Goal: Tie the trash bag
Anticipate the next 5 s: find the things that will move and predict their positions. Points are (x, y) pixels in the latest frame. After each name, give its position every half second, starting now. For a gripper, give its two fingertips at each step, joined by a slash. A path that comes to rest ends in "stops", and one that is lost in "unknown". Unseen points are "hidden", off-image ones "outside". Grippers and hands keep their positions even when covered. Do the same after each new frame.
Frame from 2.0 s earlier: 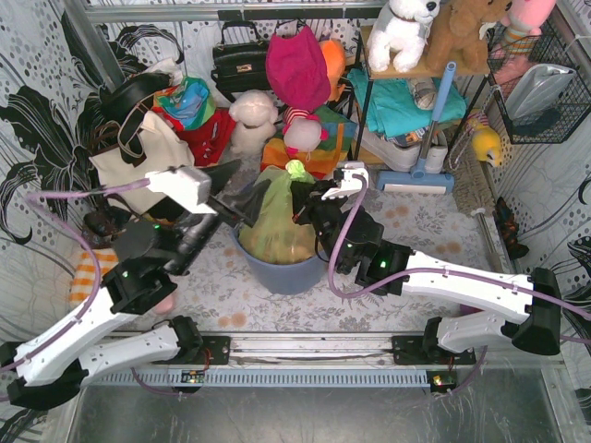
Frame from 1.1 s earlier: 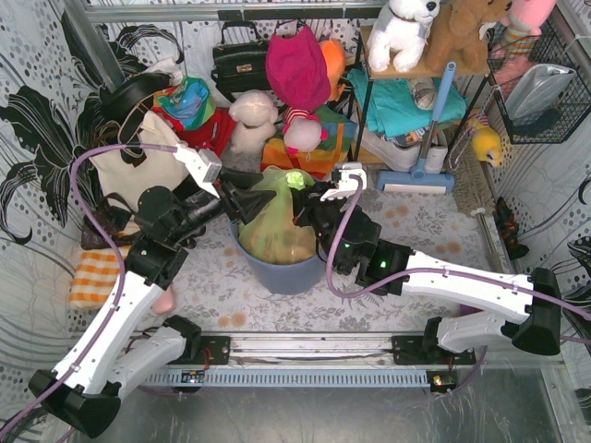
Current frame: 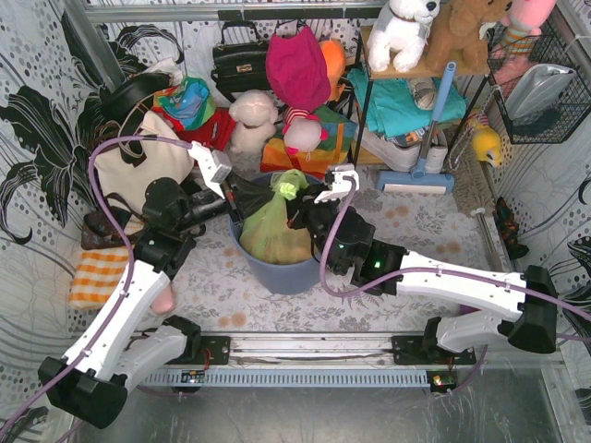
robot's left gripper: (278, 191)/(278, 191) (279, 205)/(279, 205) (279, 213)/(279, 213) (279, 209)/(279, 209) (279, 216)/(279, 219) (250, 175)/(260, 187) (254, 156)/(265, 164) (259, 164)/(270, 174) (267, 171)/(267, 171) (265, 169)/(265, 169) (258, 178)/(268, 188)
robot's right gripper: (287, 187)/(287, 187) (279, 187)/(279, 187) (272, 182)/(272, 182) (277, 180)/(277, 180) (269, 180)/(269, 180) stops

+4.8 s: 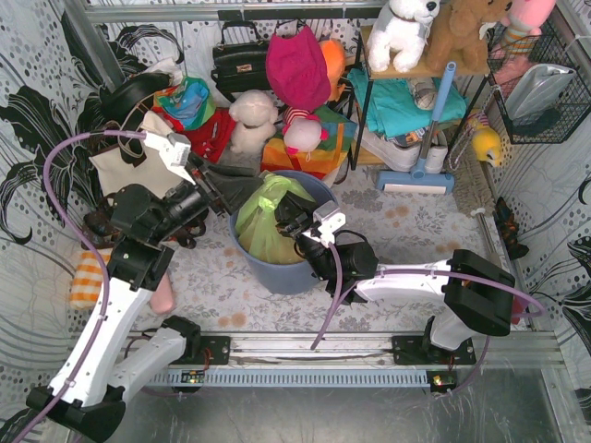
robot's left gripper: (255, 170)/(263, 179) (264, 191)/(265, 192) (273, 210)/(273, 210) (275, 218)/(276, 219) (261, 208)/(267, 226) (240, 167)/(252, 178) (250, 164)/(261, 171) (259, 171)/(261, 172) (260, 166)/(260, 166) (259, 155)/(259, 155) (261, 152)/(261, 152)
robot's right gripper: (271, 180)/(271, 180) (271, 180)/(271, 180) (269, 180)/(269, 180) (264, 176)/(264, 176) (259, 179)/(259, 179) (259, 179)/(259, 179) (259, 179)/(259, 179) (259, 179)/(259, 179) (269, 183)/(275, 179) (289, 198)/(307, 181) (255, 208)/(282, 180)

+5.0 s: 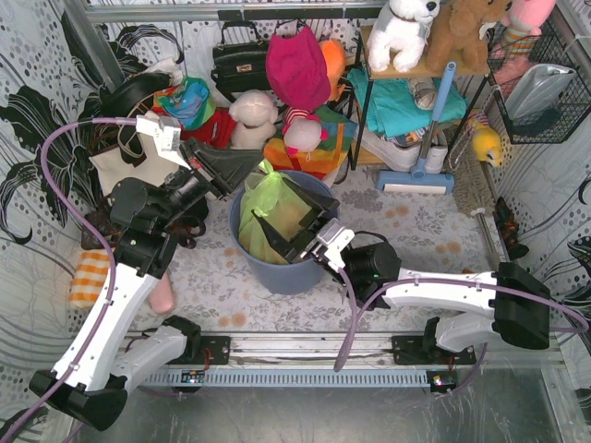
robot's left gripper: (261, 152)/(261, 152) (261, 143)/(261, 143) (256, 138)/(256, 138) (228, 147)/(228, 147) (222, 153)/(241, 155) (229, 158)/(252, 159) (242, 167)/(263, 166) (240, 165)/(261, 164) (234, 161)/(256, 161) (217, 155)/(242, 154) (219, 176)/(241, 178)
robot's right gripper: (255, 208)/(282, 180) (277, 180)/(277, 180) (303, 194)/(303, 194) (326, 214)/(326, 214) (320, 224)/(325, 221) (295, 229)/(317, 218) (288, 237)/(304, 230) (288, 231)/(296, 228) (309, 215)/(309, 215) (328, 206)/(328, 206) (328, 205)/(328, 205)

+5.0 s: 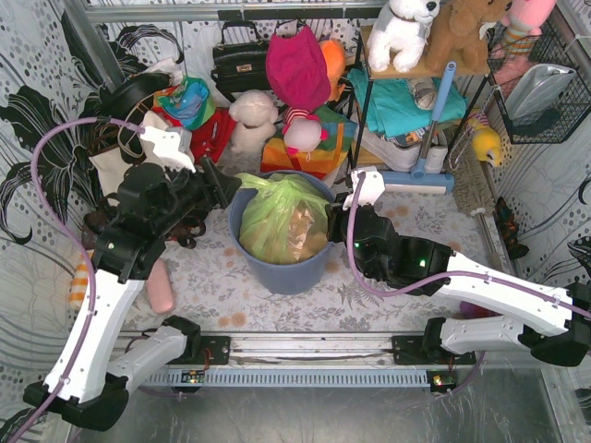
robot's left gripper: (219, 177)/(240, 180) (224, 188)/(243, 191) (241, 170)/(259, 172) (260, 159)/(273, 161) (273, 155)/(276, 156) (272, 153)/(272, 153) (246, 153)/(246, 153) (237, 175)/(237, 175) (255, 136)/(255, 136) (268, 128)/(268, 128) (268, 128)/(268, 128)
robot's right gripper: (328, 205)/(328, 205) (327, 205)/(327, 205) (324, 204)/(324, 204) (322, 201)/(322, 201) (320, 200)/(321, 200) (323, 197)/(323, 197) (349, 178)/(349, 178) (350, 208)/(350, 208) (288, 237)/(288, 237) (280, 246)/(287, 231) (275, 232)/(283, 224)

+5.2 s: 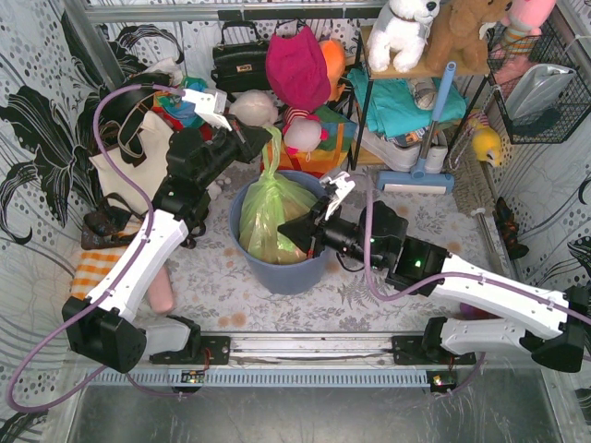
robot's left gripper: (268, 128)/(268, 128) (273, 116)/(273, 116) (281, 133)/(281, 133) (281, 119)/(281, 119) (281, 142)/(281, 142) (276, 107)/(276, 107) (278, 118)/(283, 127) (235, 122)/(260, 143) (174, 163)/(209, 159) (171, 217)/(202, 204) (181, 219)/(211, 211)
robot's right gripper: (279, 226)/(279, 226) (262, 238)/(262, 238) (260, 264)/(260, 264) (264, 260)/(264, 260) (273, 280)/(273, 280) (286, 210)/(286, 210) (294, 168)/(294, 168) (329, 167)/(350, 161) (394, 173)/(430, 178) (428, 225)/(459, 236) (426, 214)/(456, 223)

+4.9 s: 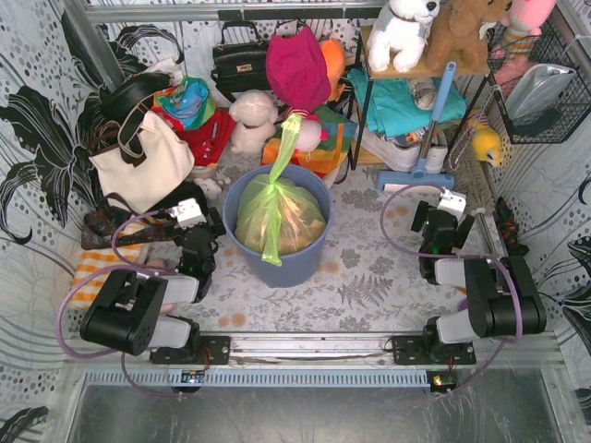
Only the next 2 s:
robot's left gripper: (180, 221)/(210, 212) (187, 213)/(216, 208) stops
robot's right gripper: (428, 216)/(458, 225) (414, 214)/(445, 219) stops

